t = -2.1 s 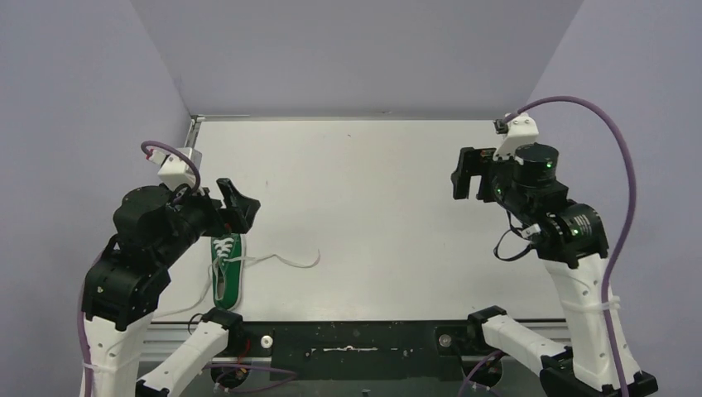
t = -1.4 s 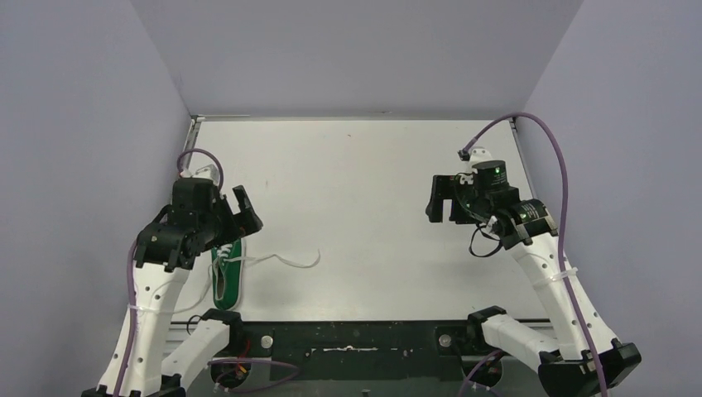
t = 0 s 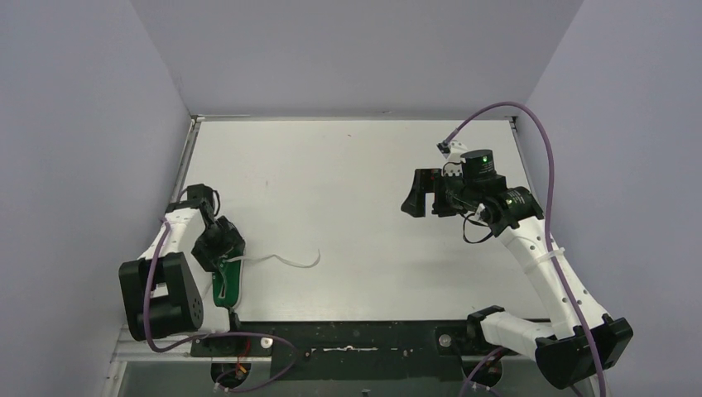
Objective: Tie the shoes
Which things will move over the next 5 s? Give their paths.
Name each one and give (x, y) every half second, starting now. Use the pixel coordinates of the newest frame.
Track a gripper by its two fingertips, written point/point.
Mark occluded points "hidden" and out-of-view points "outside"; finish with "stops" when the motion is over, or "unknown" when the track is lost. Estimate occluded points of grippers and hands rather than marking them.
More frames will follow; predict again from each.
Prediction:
green sneaker with white laces: (227, 267) (255, 253) (303, 241) (304, 241) (328, 240) (358, 239) (354, 240) (355, 241) (361, 242) stops
robot's left gripper: (221, 270)/(241, 255) (255, 255)/(259, 253) (301, 243)/(304, 241) (302, 243)/(305, 241) (316, 241)/(319, 240) (356, 243)/(371, 238) (314, 228)/(341, 224) (324, 239)/(340, 247) (332, 237)/(349, 246) (322, 239)/(337, 247) (332, 242)/(333, 243)
robot's right gripper: (402, 207)/(433, 204) (403, 207)/(434, 205) (366, 246)/(391, 232) (348, 270)/(361, 255) (383, 249)/(385, 248) (438, 237)/(440, 237) (441, 240)/(443, 241) (437, 232)/(439, 232) (436, 232)/(438, 233) (433, 228)/(435, 228) (432, 227)/(434, 227)

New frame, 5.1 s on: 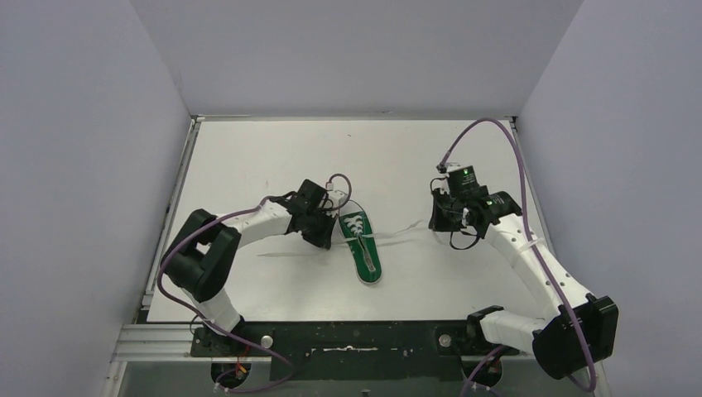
robot's left gripper: (329, 246)/(330, 247) (338, 235)/(339, 236) (347, 237)/(348, 238) (344, 237)/(345, 237) (357, 221)/(358, 221) (356, 221)/(357, 221) (364, 221)/(364, 221) (365, 224)/(366, 225) (364, 222)/(369, 225) (367, 219)/(368, 219) (362, 225)/(363, 225)
robot's right gripper: (431, 226)/(433, 226) (407, 203)/(408, 203) (354, 176)/(356, 177) (354, 179)/(355, 180) (365, 195)/(366, 195) (365, 185)/(366, 186) (363, 179)/(364, 180) (363, 176)/(364, 177) (360, 177)/(360, 178) (365, 172)/(366, 174) (340, 175)/(341, 176)

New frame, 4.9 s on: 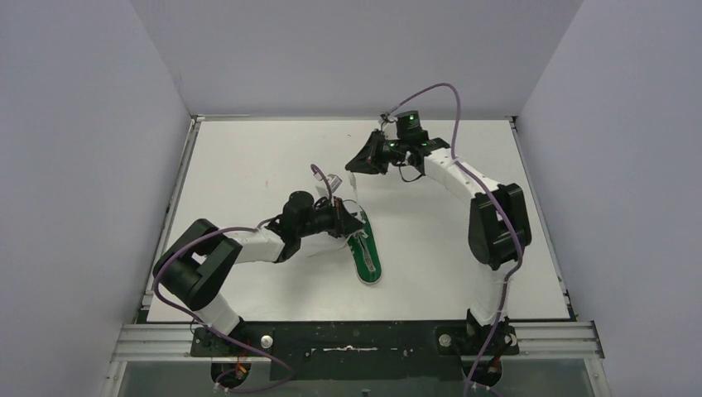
green sneaker with white laces: (361, 242) (361, 242) (361, 242) (361, 242) (361, 242) (361, 242) (359, 243) (349, 246) stops
robot's right gripper: (346, 169)/(347, 170) (313, 203)/(328, 207) (370, 208)/(393, 211) (340, 257)/(357, 247) (335, 242)/(348, 238) (342, 248)/(344, 247) (372, 227)/(374, 226) (368, 206)/(370, 206) (351, 224)/(352, 224) (344, 223)/(345, 224) (345, 231)/(346, 232)

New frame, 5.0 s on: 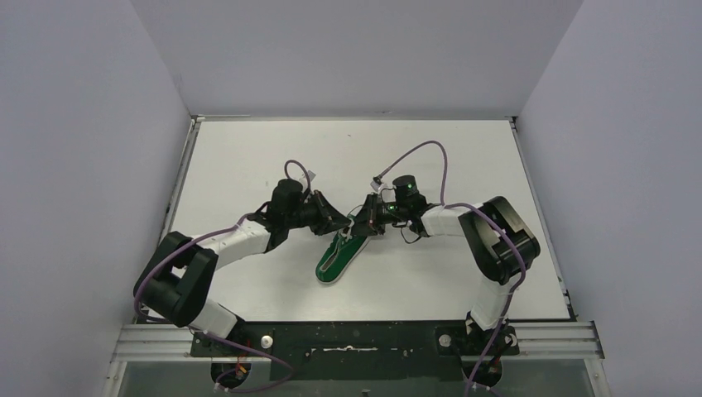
robot's left gripper: (351, 222)/(351, 221) (335, 227)/(355, 217) (331, 236)/(338, 235) (339, 231)/(349, 233) (344, 233)/(349, 234) (340, 235)/(341, 235) stops
robot's right gripper: (344, 230)/(345, 231) (347, 223)/(347, 224) (347, 227)/(347, 228) (346, 226)/(347, 227) (343, 226)/(344, 227) (355, 223)/(360, 226) (353, 243)/(364, 239) (342, 248)/(349, 236) (341, 245)/(349, 231) (339, 247)/(347, 232) (337, 243)/(339, 237)

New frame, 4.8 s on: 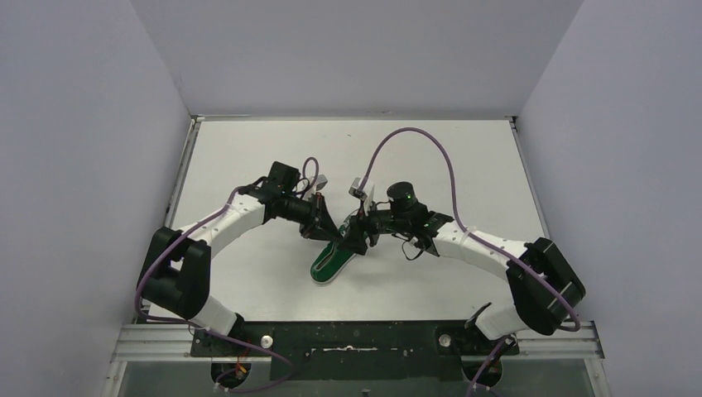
robot's left gripper: (343, 240)/(344, 239) (342, 237)/(343, 236) (317, 236)/(332, 224) (311, 228)/(328, 219) (332, 240)/(337, 237) (325, 240)/(327, 239) (333, 242)/(337, 240) (325, 242)/(337, 234) (337, 243)/(338, 242) (327, 236)/(328, 235) (332, 237)/(335, 235)
robot's right gripper: (337, 245)/(344, 231) (340, 242)/(341, 241) (354, 247)/(355, 246) (359, 244)/(360, 243) (357, 242)/(358, 241) (375, 236)/(376, 235) (381, 241)/(382, 240) (381, 245)/(382, 244) (382, 244)/(383, 244) (388, 228)/(389, 227) (373, 230)/(374, 229)

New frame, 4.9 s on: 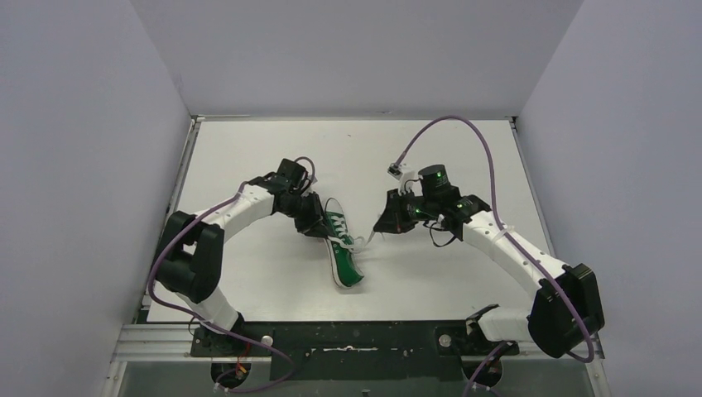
green sneaker with white laces: (342, 245) (339, 245) (333, 247) (329, 248) (329, 248) (329, 248) (330, 250) (330, 250) (352, 243) (365, 239) (370, 236)
robot's left gripper: (332, 237)/(335, 235) (329, 239)/(332, 238) (314, 234)/(315, 234) (299, 235)/(300, 234) (278, 260)/(280, 260) (257, 272)/(258, 271) (250, 274)/(251, 273) (254, 263)/(281, 251) (320, 250)/(340, 232) (348, 230)/(367, 218) (334, 220)/(343, 228)
robot's right gripper: (374, 229)/(376, 228) (368, 230)/(370, 230) (364, 229)/(365, 229) (359, 200)/(360, 200) (397, 230)/(398, 230) (422, 236)/(424, 237) (428, 242)/(430, 243) (400, 230)/(401, 231) (400, 229)/(401, 230) (409, 227)/(410, 228) (415, 230)/(417, 231)

